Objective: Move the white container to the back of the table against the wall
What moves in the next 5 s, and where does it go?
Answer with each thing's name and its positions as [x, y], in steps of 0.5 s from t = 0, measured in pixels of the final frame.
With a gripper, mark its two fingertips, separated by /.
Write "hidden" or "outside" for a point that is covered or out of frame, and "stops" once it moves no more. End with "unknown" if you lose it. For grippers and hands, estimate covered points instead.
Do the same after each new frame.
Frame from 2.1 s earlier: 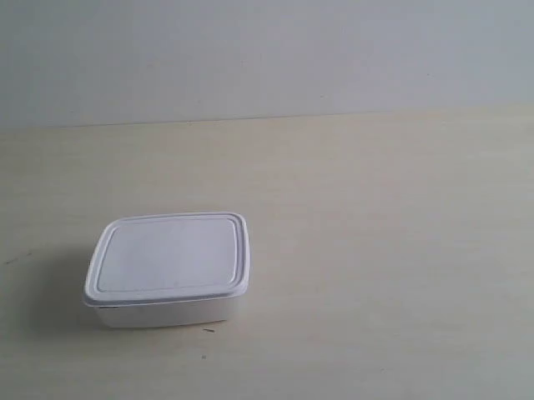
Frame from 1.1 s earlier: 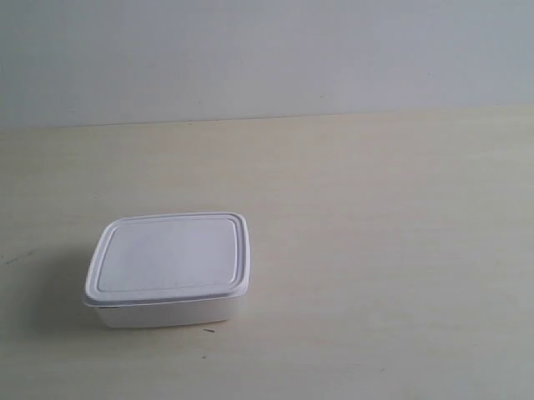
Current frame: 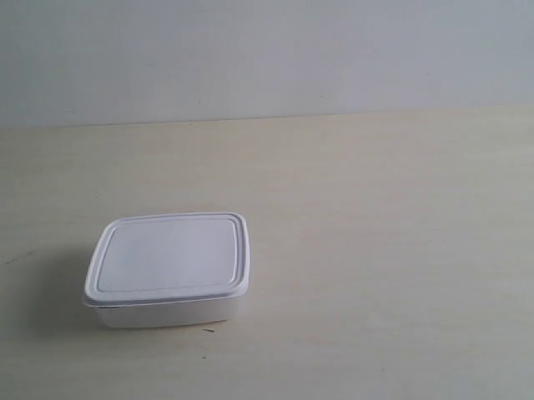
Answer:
robot's left gripper: outside outside outside outside outside [3, 299]/[4, 299] [41, 299]/[41, 299] [110, 343]/[111, 343] [115, 346]/[116, 346] [136, 338]/[137, 338] [133, 325]/[133, 325]
robot's right gripper: outside [472, 109]/[473, 109] [407, 152]/[408, 152] [370, 206]/[371, 205] [328, 261]/[329, 260] [263, 282]/[264, 281] [220, 287]/[221, 286] [217, 312]/[218, 311] [215, 325]/[216, 324] [201, 324]/[202, 323] [195, 326]/[196, 325]

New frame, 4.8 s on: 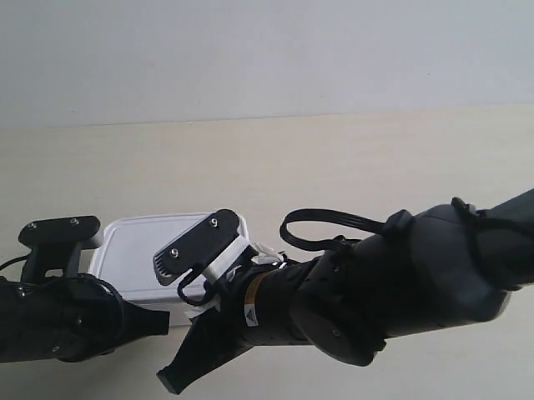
white lidded container: [168, 269] [171, 262] [182, 248] [193, 234] [201, 221] [206, 212] [210, 207] [213, 203] [214, 202] [215, 195] [212, 182]
robot's left gripper: [137, 323]/[137, 323] [128, 318]/[128, 318] [132, 278]/[133, 278] [140, 284]/[141, 284] [137, 257]/[137, 257] [143, 247]/[143, 247] [147, 236]/[148, 236] [151, 255]/[151, 255] [186, 251]/[186, 251] [196, 236]/[196, 236] [177, 207]/[177, 207]
robot's right gripper: [193, 320]/[194, 319] [203, 309]/[204, 309] [210, 285]/[211, 285] [224, 271]/[224, 270] [224, 249]/[225, 249] [246, 236]/[247, 236] [237, 234]/[238, 234] [234, 228]/[234, 227] [232, 225]/[233, 225] [231, 222]/[231, 222] [225, 221]/[226, 221]

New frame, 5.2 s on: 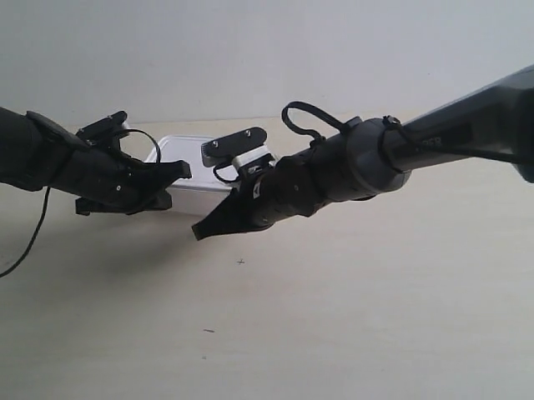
white lidded container: [209, 176] [215, 166] [220, 159] [224, 154] [228, 149] [228, 140] [228, 134] [228, 129] [229, 125] stops
robot's left gripper: [173, 203]/[174, 203] [180, 189]/[180, 189] [183, 180]/[184, 180] [182, 172]/[182, 172] [187, 160]/[187, 160] [196, 160]/[196, 159] [199, 153]/[200, 152] [199, 141]/[199, 141] [201, 140]/[202, 140] [201, 140]/[202, 140] [199, 134]/[199, 134]
robot's right gripper: [229, 216]/[230, 216] [233, 201]/[233, 201] [246, 193]/[247, 192] [253, 181]/[253, 181] [266, 172]/[266, 172] [271, 165]/[272, 164] [273, 141]/[274, 141] [273, 145]/[273, 145] [271, 138]/[272, 138] stops

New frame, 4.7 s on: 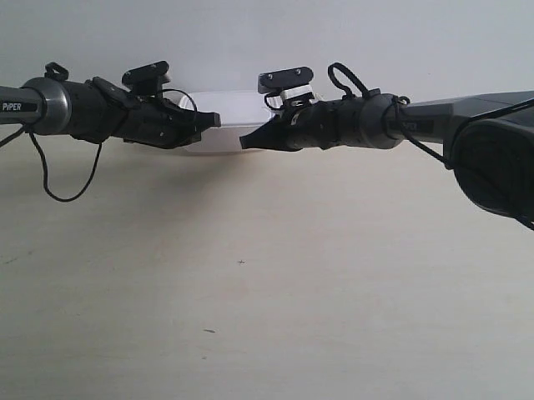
robot's left gripper: [202, 135]/[202, 135] [200, 135]/[201, 135] [202, 142]/[202, 142] [201, 155]/[201, 155] [144, 157]/[144, 157] [147, 223]/[148, 223] [62, 300]/[63, 300] [52, 316]/[53, 316] [40, 328]/[41, 328] [46, 349]/[47, 349] [31, 327]/[31, 327]
robot's right gripper: [270, 136]/[271, 136] [270, 135]/[270, 134] [270, 138]/[271, 138] [272, 140]/[273, 140] [300, 133]/[301, 133] [370, 96]/[371, 96] [507, 164]/[508, 164] outside outside outside outside

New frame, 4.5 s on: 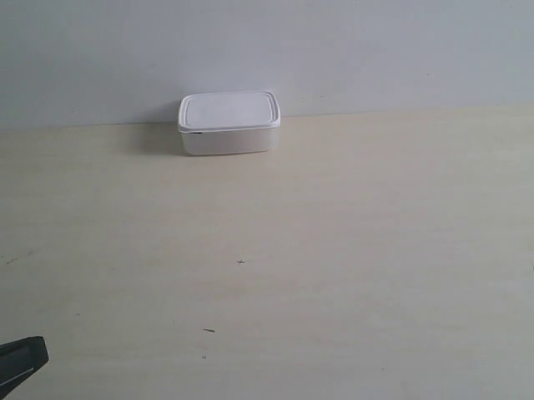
robot's left gripper: [46, 349]/[47, 349] [26, 323]/[27, 323] outside outside outside outside outside stops
robot's right gripper: outside outside [524, 324]/[525, 324] [518, 339]/[519, 339] [518, 339]/[519, 339] [518, 339]/[519, 339] [518, 339]/[519, 339] outside outside outside outside

